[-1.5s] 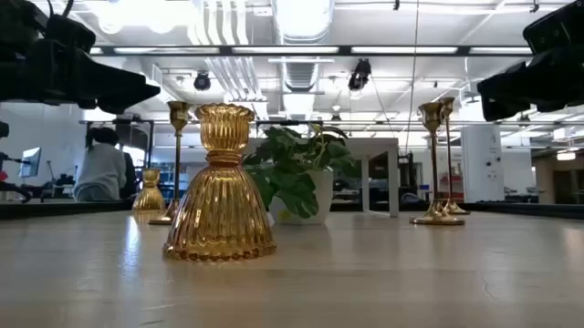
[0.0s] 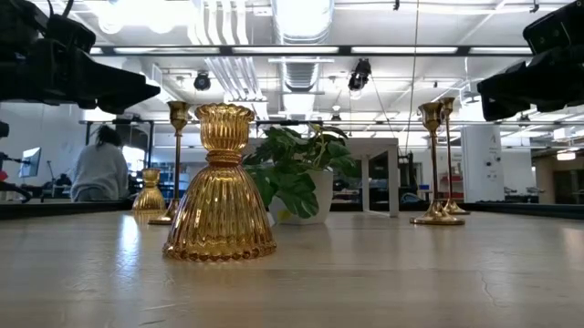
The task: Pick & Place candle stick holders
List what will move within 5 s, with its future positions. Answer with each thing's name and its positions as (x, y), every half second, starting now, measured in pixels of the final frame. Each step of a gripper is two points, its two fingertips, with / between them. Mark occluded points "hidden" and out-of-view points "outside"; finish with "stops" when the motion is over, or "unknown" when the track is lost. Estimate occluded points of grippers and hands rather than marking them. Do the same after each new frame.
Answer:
robot's right gripper: (480, 89)/(480, 89) (467, 52)/(467, 52) (457, 6)/(457, 6) (437, 58)/(437, 58) (453, 80)/(453, 80) (456, 87)/(456, 87) (465, 135)/(465, 135) (466, 129)/(469, 128) (466, 122)/(482, 119) (454, 132)/(469, 130) (441, 142)/(454, 142)

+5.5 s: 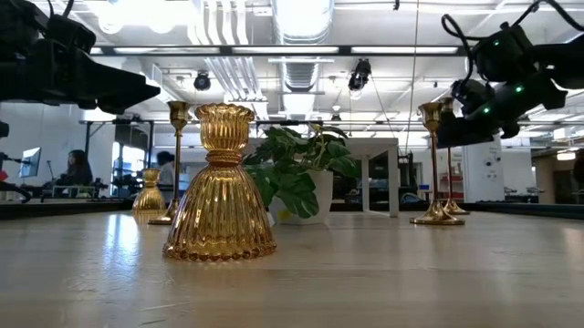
tall brass candlestick holder: (449, 157) (450, 157) (448, 142) (437, 107) (426, 71) (406, 60) (376, 58) (357, 60) (343, 77) (347, 90) (349, 96)
robot's right gripper: (436, 147)/(447, 145) (439, 150)/(444, 150) (442, 151)/(442, 151) (429, 134)/(429, 134) (415, 79)/(415, 79) (395, 49)/(395, 49) (363, 50)/(363, 51) (347, 57)/(347, 57) (335, 71)/(335, 72) (338, 86)/(338, 86) (341, 97)/(341, 97)

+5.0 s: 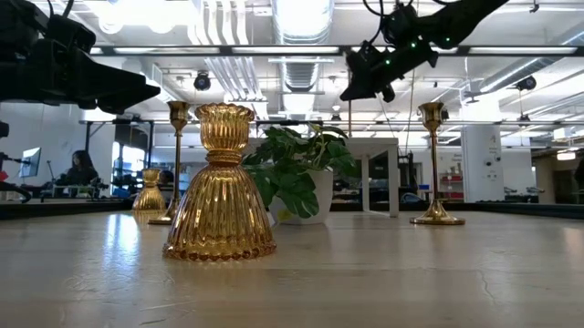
robot's right gripper: (341, 97)/(341, 97) (342, 102)/(343, 102) (342, 101)/(343, 102) (341, 103)/(344, 104) (338, 101)/(347, 105) (339, 93)/(351, 99) (366, 75)/(377, 81) (404, 58)/(411, 68) (446, 49)/(442, 67) (469, 102)/(464, 119) (461, 139)/(459, 152)

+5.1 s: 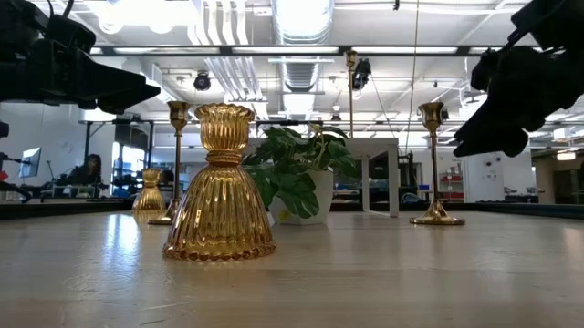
short brass candlestick holder: (434, 164) (434, 164) (434, 164) (433, 162) (433, 156) (431, 125) (415, 59) (386, 43) (356, 61) (329, 85) (324, 98)
robot's right gripper: (456, 140)/(454, 153) (438, 156)/(439, 165) (424, 162)/(426, 166) (423, 163)/(423, 163) (423, 156)/(423, 157) (423, 125)/(423, 125) (405, 48)/(405, 49) (380, 43)/(380, 43) (344, 60)/(344, 60) (323, 86)/(324, 86) (321, 101)/(321, 101)

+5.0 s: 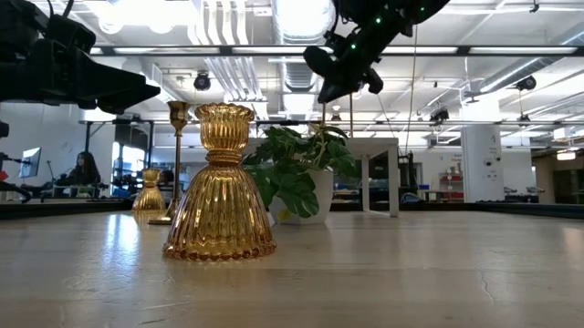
short brass candlestick holder: (324, 98) (323, 102) (324, 105) (322, 108) stops
robot's right gripper: (321, 101)/(321, 101) (321, 103)/(322, 103) (325, 107)/(325, 107) (318, 111)/(318, 111) (318, 115)/(319, 115) (318, 115)/(318, 115) (318, 115)/(318, 115) (315, 114)/(321, 115) (311, 114)/(325, 116) (312, 118)/(330, 119) (318, 113)/(335, 115)

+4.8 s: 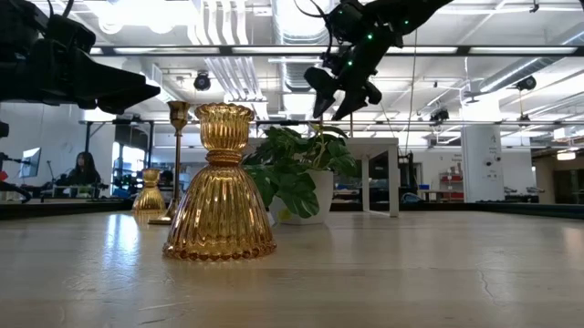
robot's right gripper: (316, 116)/(334, 118) (324, 107)/(339, 109) (336, 82)/(348, 86) (371, 46)/(375, 56) (444, 23)/(439, 39) outside/(562, 68) outside outside outside outside outside

